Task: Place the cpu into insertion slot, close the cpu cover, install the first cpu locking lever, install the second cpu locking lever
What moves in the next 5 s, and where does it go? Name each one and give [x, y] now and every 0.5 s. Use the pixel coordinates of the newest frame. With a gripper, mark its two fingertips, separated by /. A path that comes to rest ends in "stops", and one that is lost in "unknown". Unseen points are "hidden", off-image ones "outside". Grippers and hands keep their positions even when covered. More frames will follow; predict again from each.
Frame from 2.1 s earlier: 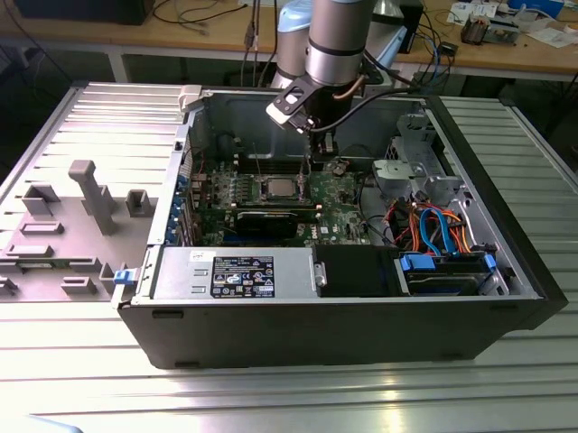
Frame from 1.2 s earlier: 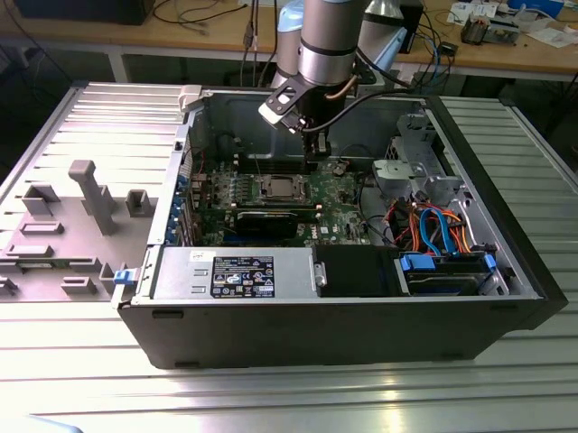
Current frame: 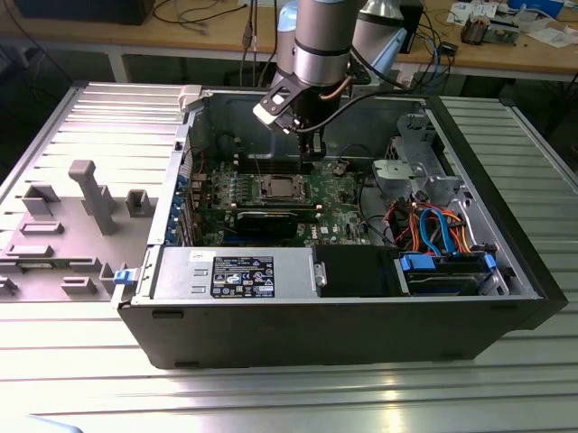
gripper: [304, 169]/[304, 169] [304, 169]/[304, 169] [302, 170]/[302, 170] [295, 173]/[295, 173] [288, 177]/[288, 176] [280, 180]/[280, 180] [273, 180]/[273, 180] [269, 181]/[269, 181] stops

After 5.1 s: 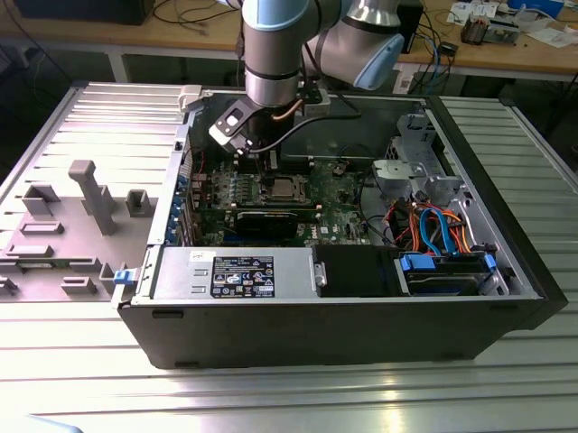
gripper: [268, 183]/[268, 182] [267, 183]/[266, 183] [266, 184]/[266, 184] [266, 185]/[266, 184] [266, 185]/[266, 184] [266, 184]/[266, 184] [266, 183]/[266, 183] [269, 183]/[269, 183] [280, 183]/[280, 183] [285, 183]/[285, 183] [286, 183]/[285, 183]

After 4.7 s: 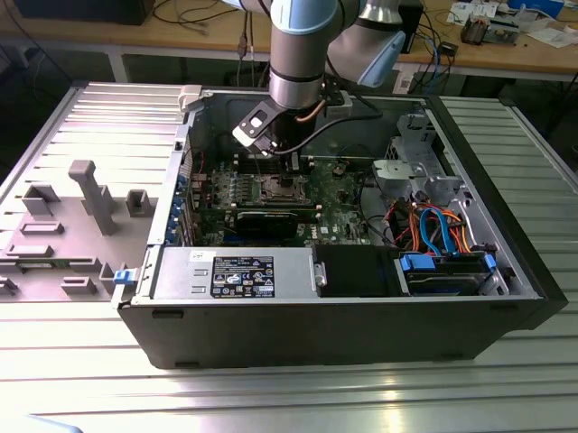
gripper: [285, 183]/[285, 183] [286, 183]/[286, 183] [286, 183]/[286, 183] [286, 183]/[286, 183] [286, 179]/[286, 179] [287, 174]/[287, 173] [287, 169]/[287, 169] [288, 163]/[288, 163] stops

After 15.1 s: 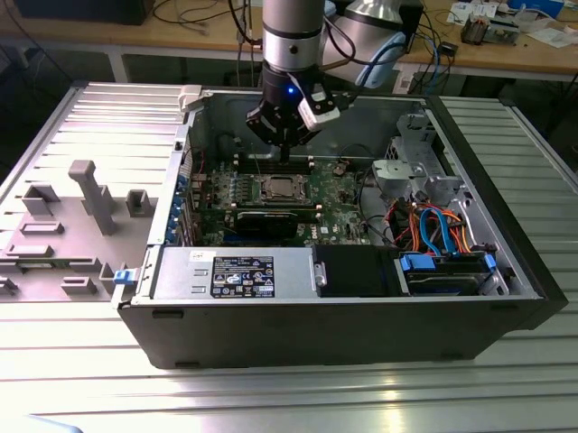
gripper: [284, 161]/[284, 161] [281, 162]/[281, 162] [274, 163]/[274, 163] [266, 163]/[266, 163] [258, 163]/[257, 163] [254, 164]/[254, 164] [250, 164]/[250, 164] [248, 163]/[247, 163] [247, 154]/[247, 154] [266, 156]/[266, 156] [272, 157]/[272, 157]

